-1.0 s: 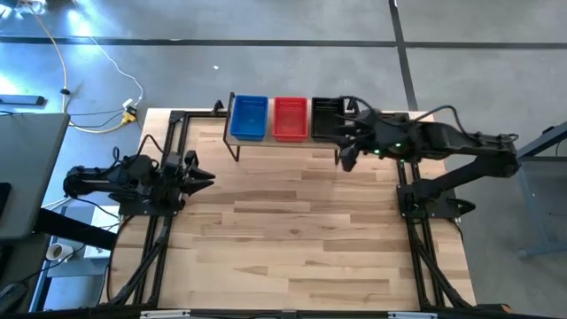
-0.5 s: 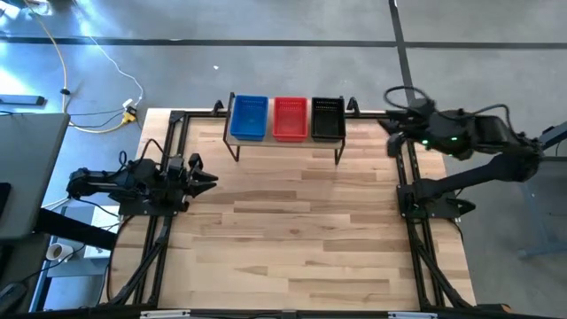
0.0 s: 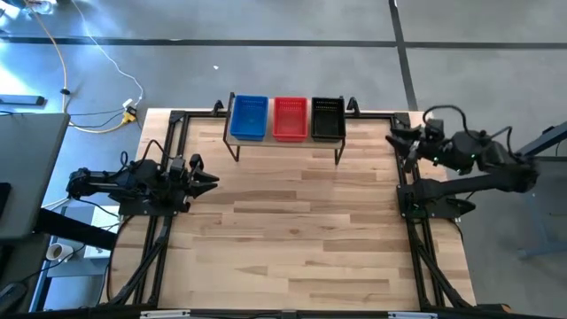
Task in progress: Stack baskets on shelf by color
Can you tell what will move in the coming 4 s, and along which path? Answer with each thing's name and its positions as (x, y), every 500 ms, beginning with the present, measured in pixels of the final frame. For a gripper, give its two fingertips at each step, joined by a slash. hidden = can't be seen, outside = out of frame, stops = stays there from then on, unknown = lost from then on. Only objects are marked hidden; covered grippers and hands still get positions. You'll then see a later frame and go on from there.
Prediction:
robot's right gripper: (384, 136)/(388, 129) (374, 157)/(376, 151) (363, 169)/(365, 163) (357, 173)/(359, 167) stops

